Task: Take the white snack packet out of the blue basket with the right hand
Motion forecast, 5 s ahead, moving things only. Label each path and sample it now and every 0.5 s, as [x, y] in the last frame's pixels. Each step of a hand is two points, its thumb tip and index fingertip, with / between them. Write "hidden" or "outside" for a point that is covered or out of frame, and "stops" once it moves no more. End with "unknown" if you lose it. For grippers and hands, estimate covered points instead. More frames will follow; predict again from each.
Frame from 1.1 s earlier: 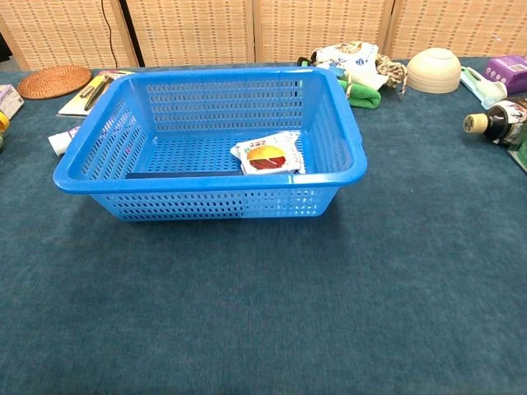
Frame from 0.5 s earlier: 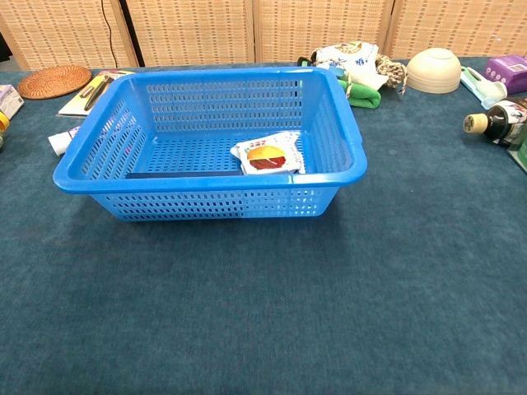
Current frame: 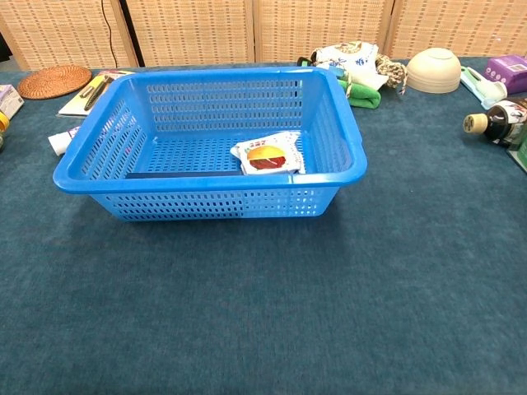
white snack packet: [268, 156] [268, 156] [268, 156] [268, 156] [268, 156] [268, 156] [269, 157] [269, 156] [257, 111] [310, 35] [420, 52]
five-fingered robot hand: outside outside [338, 75]/[293, 6] [277, 110]/[222, 37] [281, 144]/[232, 86] [288, 168]/[241, 117] [289, 178]/[246, 135] [280, 177]/[248, 138] [262, 131]/[234, 84] [317, 53]/[287, 21] [424, 70]/[397, 36]

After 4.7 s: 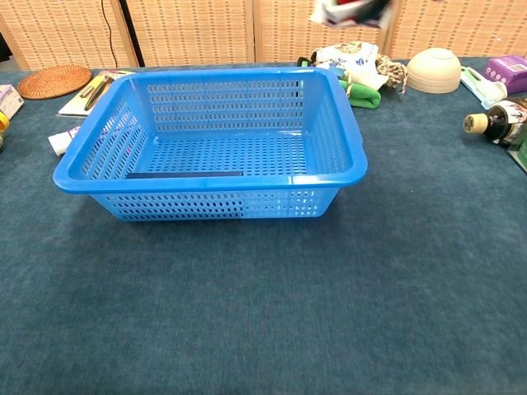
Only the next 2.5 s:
white snack packet: [350, 3] [467, 84] [441, 130] [421, 154] [413, 163] [413, 163]
five-fingered robot hand: [358, 20]/[328, 0] [469, 103]/[443, 59] [444, 149]/[415, 110] [437, 164]/[392, 114] [448, 142]/[396, 96] outside

